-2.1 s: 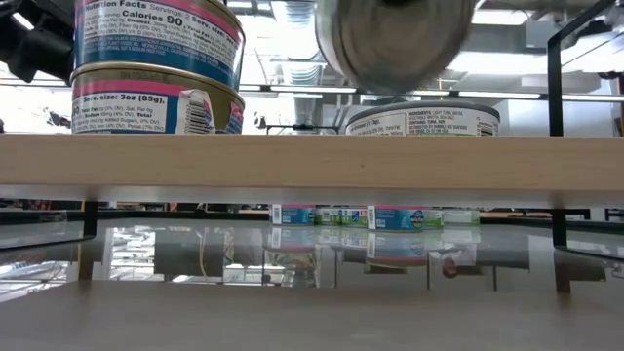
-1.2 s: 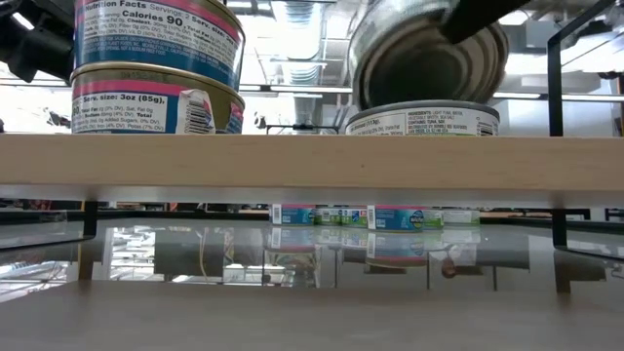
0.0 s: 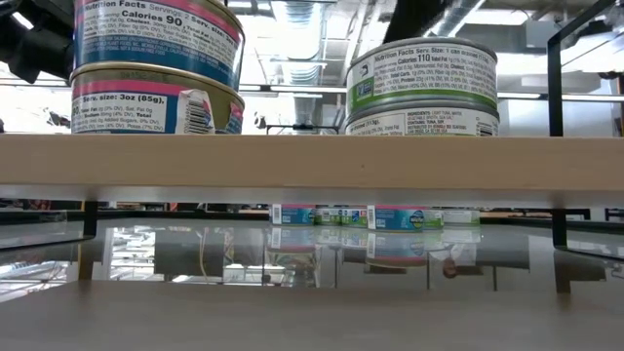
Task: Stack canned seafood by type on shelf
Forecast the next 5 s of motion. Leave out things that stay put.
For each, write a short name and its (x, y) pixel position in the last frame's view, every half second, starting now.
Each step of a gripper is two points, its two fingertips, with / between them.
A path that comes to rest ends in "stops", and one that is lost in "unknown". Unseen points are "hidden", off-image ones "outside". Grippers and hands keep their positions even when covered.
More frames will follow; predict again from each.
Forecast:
green and white tuna can: (420, 216) (420, 216) (420, 216) (420, 216) (422, 216) (432, 212) (442, 208) (449, 205) (444, 205) (442, 206) hidden
right gripper: (390, 54)/(414, 47) (414, 83)/(453, 83) (440, 146)/(472, 146) (445, 184)/(469, 184) (444, 193)/(466, 193) (442, 195)/(465, 195) (440, 196)/(465, 196) (437, 195)/(462, 196) (428, 188)/(453, 191) (422, 178)/(452, 180) (416, 155)/(459, 156)

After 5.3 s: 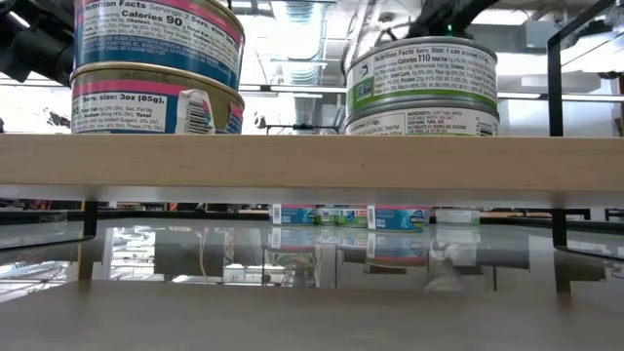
right gripper: (412, 141)/(463, 141) (364, 55)/(448, 55) (349, 19)/(473, 19) (343, 23)/(489, 21) (337, 29)/(482, 29) (336, 42)/(478, 42) (339, 43)/(482, 43) (342, 44)/(486, 44) (362, 86)/(470, 86) (389, 149)/(442, 151) (411, 181)/(435, 185)

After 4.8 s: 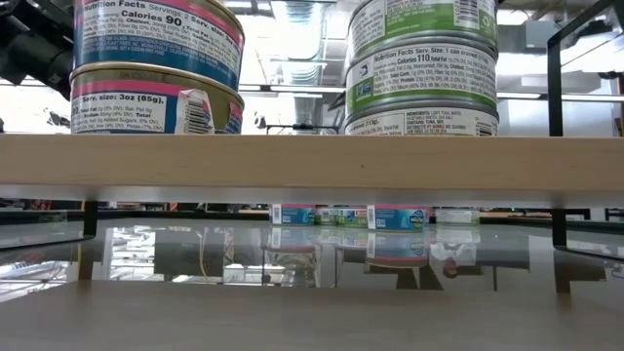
blue and pink salmon can: (396, 217) (406, 217) (461, 217) (470, 217) (475, 216) (510, 205) (513, 205) (516, 205) (514, 205) (520, 201) (469, 155)
right gripper: (402, 178)/(427, 182) (422, 183)/(444, 189) (449, 180)/(470, 182) (471, 152)/(490, 158) (495, 182)/(511, 174) (508, 200)/(534, 200) (505, 183)/(532, 184) (501, 170)/(531, 171) (493, 181)/(536, 178) (498, 189)/(543, 185) (452, 146)/(490, 154)

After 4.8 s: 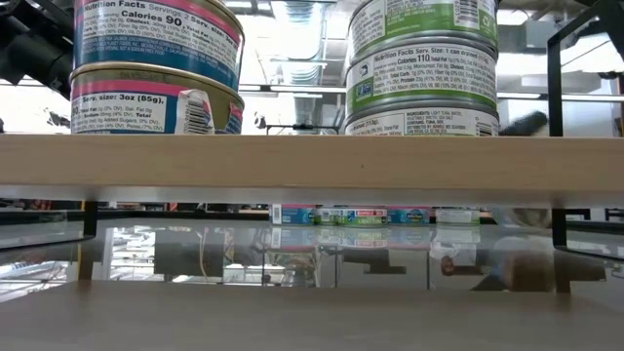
blue and pink salmon can: (522, 197) (389, 91) (319, 35) hidden hidden hidden (197, 0) (198, 1) (204, 6) (203, 7) (196, 3)
right gripper: (501, 193)/(544, 187) (379, 75)/(409, 103) (260, 12)/(296, 45) (156, 13)/(216, 20) (146, 22)/(220, 31) (146, 22)/(230, 32) (150, 20)/(236, 32) (151, 20)/(239, 34) (159, 20)/(243, 44) (162, 17)/(244, 49) (155, 11)/(241, 41)

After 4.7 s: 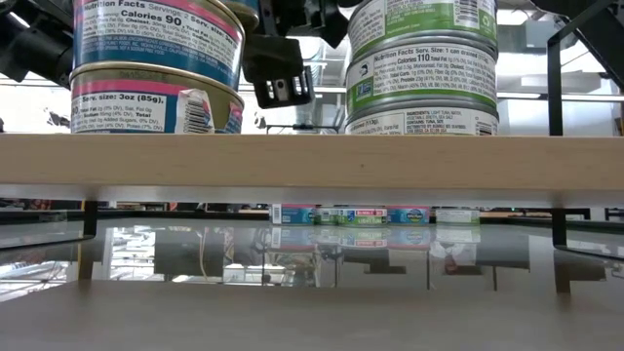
blue and pink salmon can: (199, 4) (193, 2) (187, 0) (195, 4) (175, 0) (158, 0) stops
right gripper: (158, 15)/(242, 47) (152, 7)/(239, 36) (146, 0)/(237, 24) (151, 5)/(240, 49) (141, 5)/(234, 54) (127, 5)/(230, 49) (336, 15)/(390, 15) (375, 63)/(429, 63) (418, 147)/(456, 144) (430, 184)/(456, 180) (428, 191)/(453, 189)

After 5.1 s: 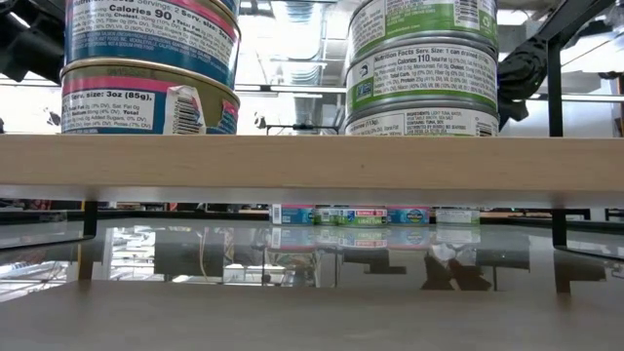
blue and pink salmon can: (408, 214) (411, 214) (424, 210) (437, 206) (448, 203) (448, 202) hidden hidden hidden hidden hidden
right gripper: (428, 192)/(452, 190) (429, 198)/(454, 198) (434, 192)/(459, 191) (439, 185)/(463, 184) (444, 182)/(467, 179) (445, 190)/(470, 181) (390, 128)/(421, 123) (320, 48)/(359, 49) (257, 0)/(309, 4) (207, 0)/(278, 2) (166, 0)/(253, 0)

